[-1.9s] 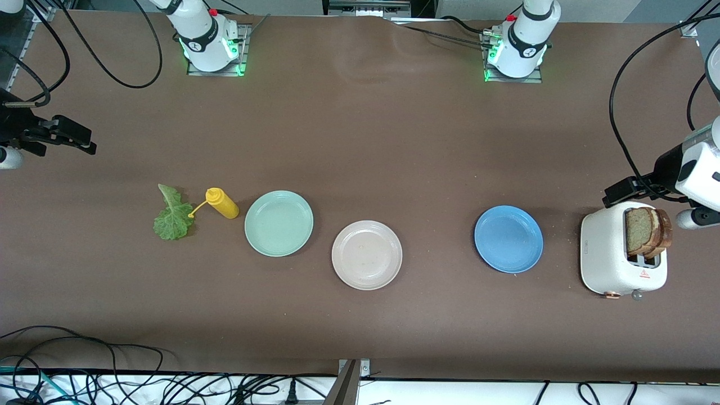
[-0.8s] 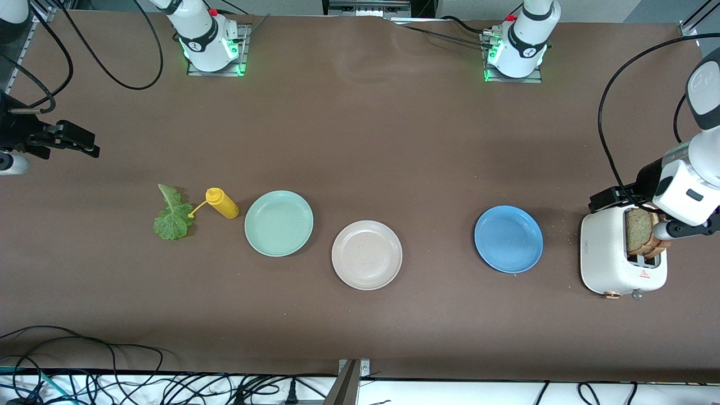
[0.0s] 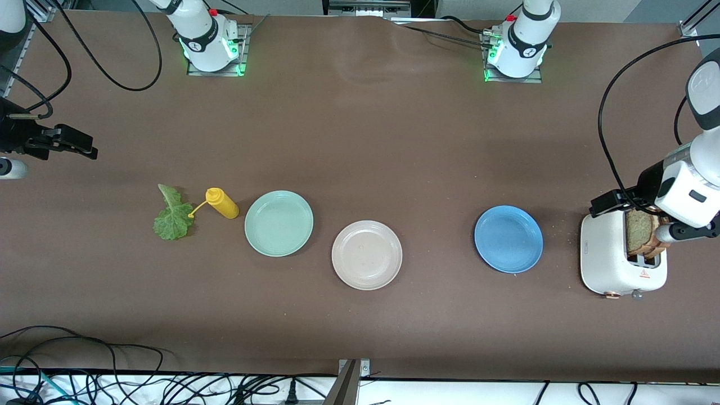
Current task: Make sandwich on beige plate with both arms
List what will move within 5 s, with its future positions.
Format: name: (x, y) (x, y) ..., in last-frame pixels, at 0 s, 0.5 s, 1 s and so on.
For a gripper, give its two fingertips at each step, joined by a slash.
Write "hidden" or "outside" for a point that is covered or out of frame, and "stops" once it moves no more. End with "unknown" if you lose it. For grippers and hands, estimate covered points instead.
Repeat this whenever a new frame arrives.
robot's left gripper: (593, 212)/(633, 206) (596, 214)/(636, 207) (600, 214)/(640, 208) (600, 214)/(640, 208) (598, 214)/(638, 208) (598, 214)/(638, 208) (598, 214)/(639, 208) (599, 213)/(640, 209) (598, 204)/(640, 200) (606, 201)/(648, 196) (609, 199)/(652, 194)

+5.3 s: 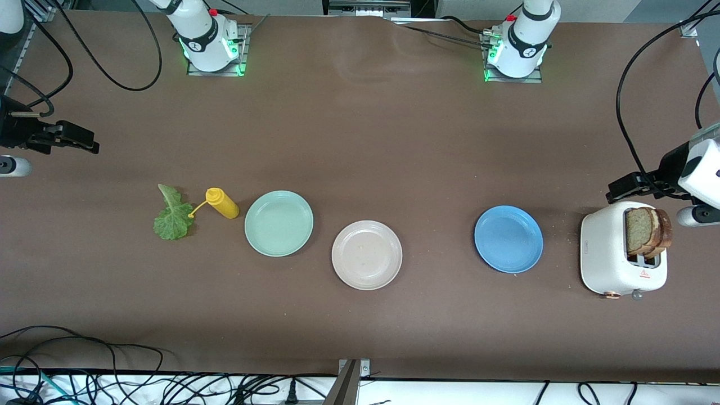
robot's left gripper: (609, 198)/(652, 194) (610, 199)/(651, 194) (609, 198)/(652, 194) (609, 198)/(652, 194) (609, 197)/(653, 195) (615, 196)/(660, 196) (644, 202)/(685, 206) (632, 222)/(669, 225) (630, 222)/(666, 226) (624, 223)/(660, 227) (618, 224)/(654, 228)

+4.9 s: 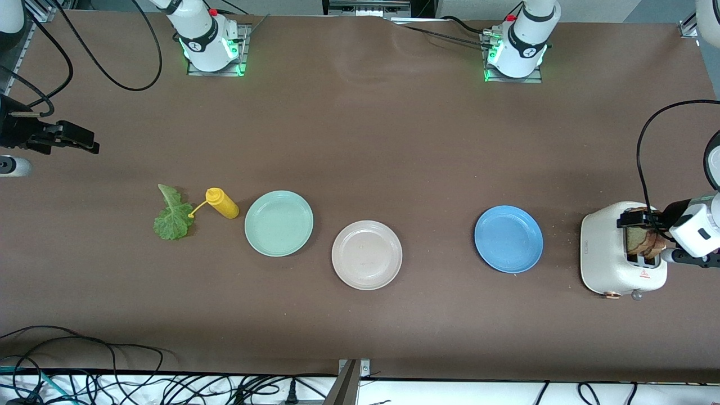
light brown bread slice: (640, 232) (640, 232) (638, 232) (644, 233) (627, 235) (534, 235) (423, 249) (375, 265) (368, 265) (361, 264) (359, 262)
robot's left gripper: (619, 224)/(655, 228) (626, 224)/(655, 228) (637, 226)/(642, 227) (659, 227)/(663, 227) (652, 222)/(656, 223) (543, 222)/(546, 221) (424, 240)/(426, 239) (377, 259)/(379, 257) (367, 264)/(369, 263) (362, 259)/(364, 257) (362, 254)/(363, 252)

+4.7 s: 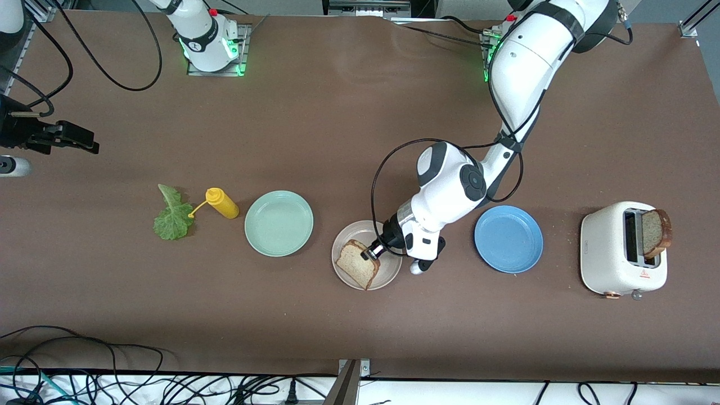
green lettuce leaf: (173, 216) (173, 216) (173, 216) (173, 216) (173, 216) (173, 216) (173, 216) (173, 217) (169, 225) (161, 234) (162, 242)
robot's left gripper: (362, 256)/(364, 254) (358, 255)/(364, 249) (357, 255)/(375, 237) (367, 250)/(388, 231) (424, 262)/(451, 246) (521, 247)/(556, 235) (593, 220)/(636, 219) (609, 203)/(656, 204) (612, 199)/(657, 200) stops
robot's right gripper: (51, 150)/(95, 149) (51, 150)/(95, 149) (53, 151)/(96, 150) (64, 156)/(106, 154) (96, 187)/(133, 184) (117, 205)/(149, 197) (142, 203)/(169, 194) (157, 201)/(170, 196) (160, 205)/(161, 205) (139, 211)/(140, 211) (158, 216)/(159, 215)

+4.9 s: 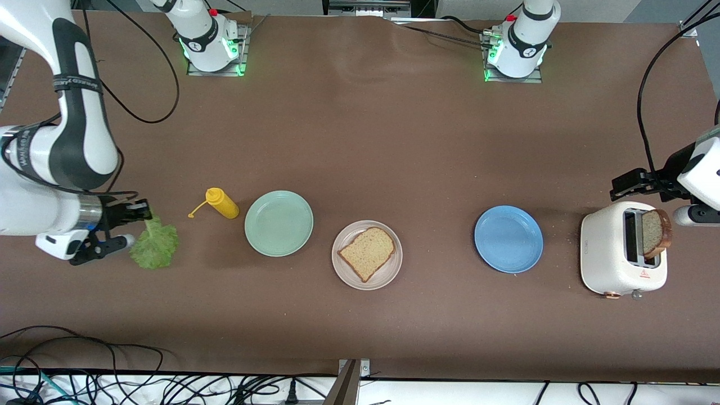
green lettuce leaf: (154, 242) (218, 244) (282, 246) (345, 249) (353, 249) (358, 249) stops
robot's left gripper: (613, 196)/(659, 197) (612, 193)/(658, 194) (612, 193)/(658, 194) (612, 193)/(658, 193) (612, 192)/(658, 193) (618, 192)/(664, 193) (673, 191)/(717, 193) (669, 211)/(712, 212) (665, 216)/(707, 218) (650, 222)/(689, 224) (645, 231)/(682, 232)
robot's right gripper: (150, 216)/(151, 215) (221, 210)/(222, 210) (306, 214)/(307, 214) (364, 232)/(365, 233) (372, 235)/(377, 239) (351, 220)/(375, 233) (287, 196)/(323, 200) (210, 192)/(249, 186) (147, 189)/(178, 171) (139, 185)/(155, 160) (168, 197)/(174, 168)

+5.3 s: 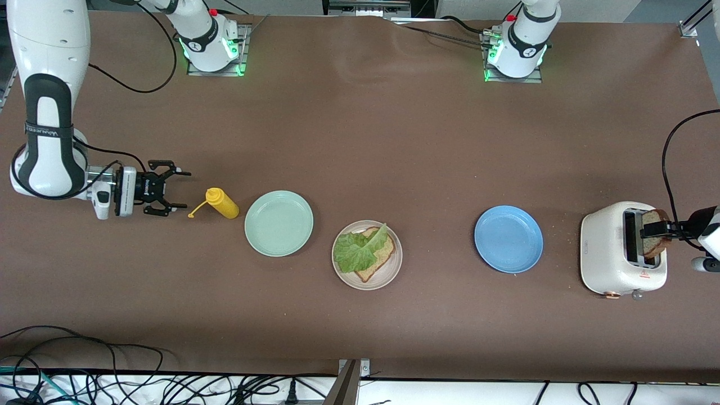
dark-crusted bread slice: (656, 233) (655, 233) (656, 232) (657, 232) (665, 225) (684, 209) (682, 198) (677, 188) (673, 185) (669, 185) (666, 186)
yellow mustard bottle: (222, 202) (222, 202) (221, 202) (221, 202) (222, 210) (225, 227) (260, 227) (300, 224) (314, 221) (310, 218) (306, 215)
robot's left gripper: (643, 234)/(679, 236) (642, 234)/(671, 236) (650, 233)/(666, 234) (655, 233)/(660, 233) (669, 224)/(673, 225) (697, 204)/(701, 204) (710, 185)/(715, 186) (704, 173)/(709, 173) (691, 174)/(695, 174) (686, 175)/(691, 175) (676, 176)/(680, 176)
robot's right gripper: (188, 205)/(192, 175) (211, 215)/(214, 185) (225, 218)/(229, 188) (237, 209)/(239, 193) (235, 211)/(236, 203) (241, 223)/(242, 221) (267, 235)/(267, 233) (305, 227)/(306, 225) stops

